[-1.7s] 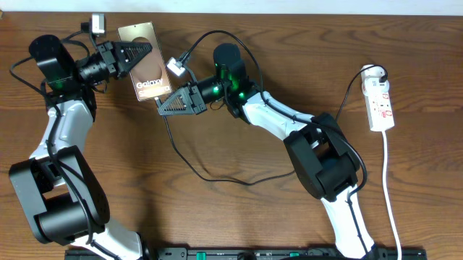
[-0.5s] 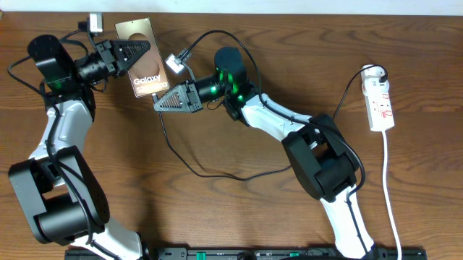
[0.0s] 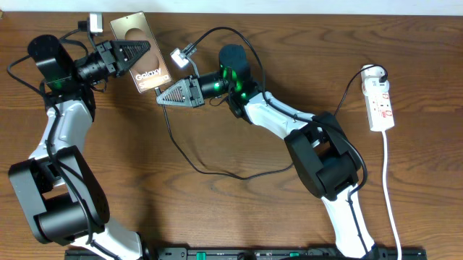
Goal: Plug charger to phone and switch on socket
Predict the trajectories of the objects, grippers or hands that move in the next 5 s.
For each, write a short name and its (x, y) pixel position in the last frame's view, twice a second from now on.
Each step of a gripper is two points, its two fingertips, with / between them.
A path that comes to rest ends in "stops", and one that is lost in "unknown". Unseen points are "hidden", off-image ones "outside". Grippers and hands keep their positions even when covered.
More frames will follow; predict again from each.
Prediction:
Galaxy phone: (141, 53) (128, 55) (116, 57) (110, 72) (109, 96) (139, 112) (158, 122) (161, 124) (164, 125) (168, 127) (168, 129)
black charging cable: (258, 176) (253, 172) (249, 168) (252, 170) (259, 178) (272, 195) (282, 207) (285, 209) (289, 211) (291, 214) (292, 215)
robot's left gripper: (149, 46)/(149, 46) (150, 48)/(150, 47) (141, 51)/(141, 51) (100, 72)/(100, 71) (114, 89)/(114, 89) (149, 107)/(149, 107) (160, 120)/(161, 119) (163, 122)/(163, 122) (162, 128)/(167, 121) (162, 133)/(172, 119) (157, 144)/(168, 129)
robot's right gripper: (159, 99)/(159, 99) (159, 92)/(160, 91) (159, 85)/(166, 83) (166, 92)/(178, 100) (205, 97)/(228, 107) (238, 104)/(269, 108) (235, 109)/(267, 110) stops

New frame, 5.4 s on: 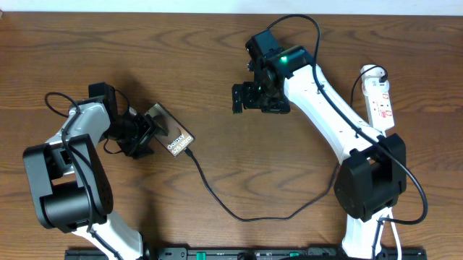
robot's left gripper: (152, 150)/(165, 134) (141, 149)/(159, 131) (129, 127)/(153, 110) (142, 119)/(173, 108) (140, 120)/(172, 109) stops
robot's right gripper: (235, 109)/(267, 111) (236, 109)/(270, 110) (237, 109)/(271, 109) (242, 116)/(277, 116) (249, 116)/(284, 116) (301, 79)/(342, 83) (382, 68)/(423, 83) (410, 66)/(445, 78) (395, 83)/(425, 95) (379, 89)/(405, 101) (367, 84)/(392, 95)

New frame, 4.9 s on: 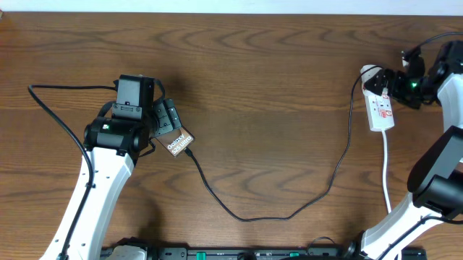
robot's right gripper: (366, 84)/(392, 95) (368, 80)/(394, 92) (361, 87)/(384, 100) (363, 83)/(387, 95) (364, 81)/(389, 92) (364, 81)/(389, 92) (364, 83)/(388, 94) stops

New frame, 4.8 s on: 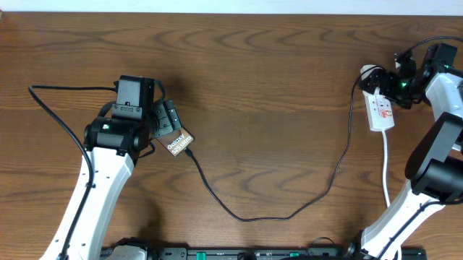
robot's right gripper: (360, 85)/(385, 96) (360, 84)/(385, 96) (359, 83)/(383, 95) (357, 88)/(378, 100) (370, 97)/(395, 112) (390, 92)/(421, 113) (386, 97)/(416, 122) stops

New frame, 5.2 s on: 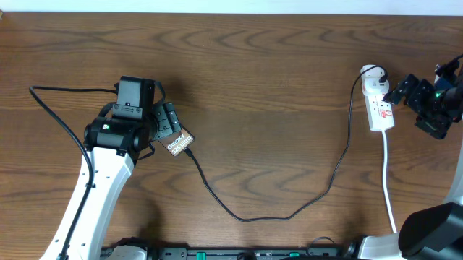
robot's left gripper: (139, 127)/(171, 117) (132, 124)/(166, 113) (123, 150)/(157, 139) (118, 152)/(151, 144) (119, 147)/(151, 141) (119, 145)/(150, 141) (133, 146)/(161, 142) (138, 150)/(165, 146) (139, 150)/(166, 146) (139, 149)/(169, 148) (139, 147)/(173, 151)

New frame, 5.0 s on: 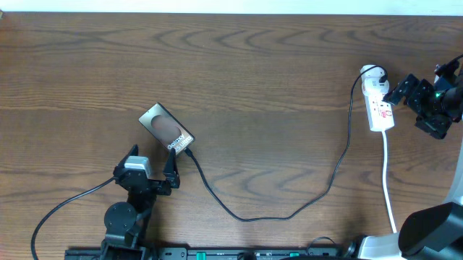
robot's right gripper: (386, 98)/(416, 122) (386, 98)/(416, 122) (386, 98)/(416, 122) (386, 98)/(416, 122) (388, 96)/(419, 120) (376, 84)/(415, 101) (368, 59)/(411, 70) (342, 112)/(379, 117) (349, 124)/(391, 123) (334, 141)/(379, 134) (324, 151)/(363, 144)

